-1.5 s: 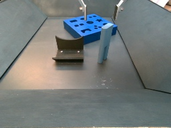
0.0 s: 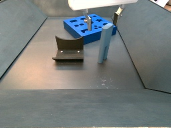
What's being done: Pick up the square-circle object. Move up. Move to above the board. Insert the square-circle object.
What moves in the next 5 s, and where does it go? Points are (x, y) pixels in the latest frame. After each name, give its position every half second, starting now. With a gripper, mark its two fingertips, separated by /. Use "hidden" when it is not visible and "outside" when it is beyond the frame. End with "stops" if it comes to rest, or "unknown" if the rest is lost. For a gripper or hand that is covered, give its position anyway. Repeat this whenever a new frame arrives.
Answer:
light blue square-circle peg: (105, 42) (105, 42) (105, 42) (105, 42) (106, 42) (107, 41) (107, 41) (107, 41) (108, 40) (109, 32) (100, 20)
gripper: (91, 29)/(113, 26) (93, 36)/(112, 30) (98, 43)/(113, 35) (98, 47)/(113, 38) (103, 45)/(115, 36) (101, 43)/(113, 34) (104, 37)/(110, 33) (104, 37)/(109, 33) (105, 37)/(110, 33) (106, 28)/(112, 25) (97, 12)/(105, 10)

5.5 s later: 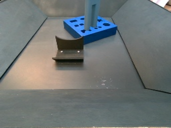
light blue square-circle peg: (92, 5) hidden hidden hidden hidden hidden (95, 1) (95, 1) (94, 2) (93, 4) (93, 5)

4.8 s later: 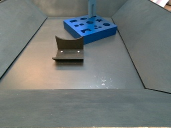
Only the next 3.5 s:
light blue square-circle peg: (92, 5) (93, 6) (94, 8) (97, 9) (100, 9) (99, 10) (98, 11) (99, 12)
blue board with shaped holes: (90, 27) (91, 27) (91, 27) (93, 26) (95, 25) stops
gripper: outside outside outside (94, 2)/(99, 0) (98, 2)/(102, 1) (96, 3)/(101, 2) (95, 5)/(99, 4) (96, 6)/(100, 4)

